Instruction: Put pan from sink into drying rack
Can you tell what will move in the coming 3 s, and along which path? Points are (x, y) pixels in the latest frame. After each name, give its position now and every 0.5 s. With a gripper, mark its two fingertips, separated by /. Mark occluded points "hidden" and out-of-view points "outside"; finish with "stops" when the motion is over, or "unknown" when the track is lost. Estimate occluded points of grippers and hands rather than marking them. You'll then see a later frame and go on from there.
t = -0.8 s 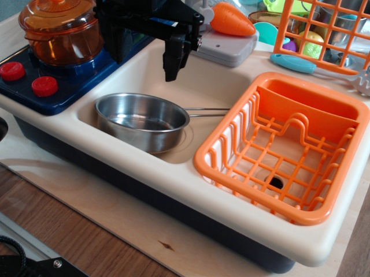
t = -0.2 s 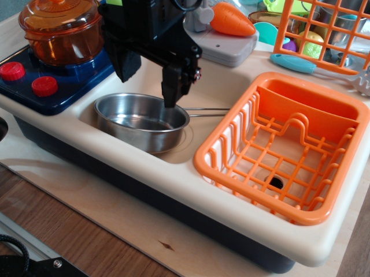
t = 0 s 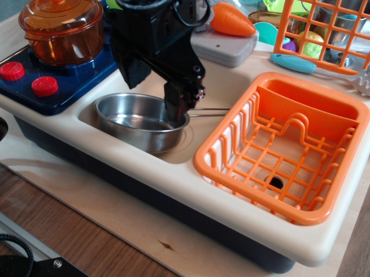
small steel pan with wire handle: (143, 122) (143, 122) (143, 122) (143, 121) (121, 108) (116, 95) (162, 99)
black robot gripper: (131, 89)/(173, 122) (135, 107)/(171, 141) (139, 130)/(169, 162) (151, 145)/(161, 157) (146, 129)/(153, 138) (161, 120)/(168, 129) (198, 133)/(206, 142)

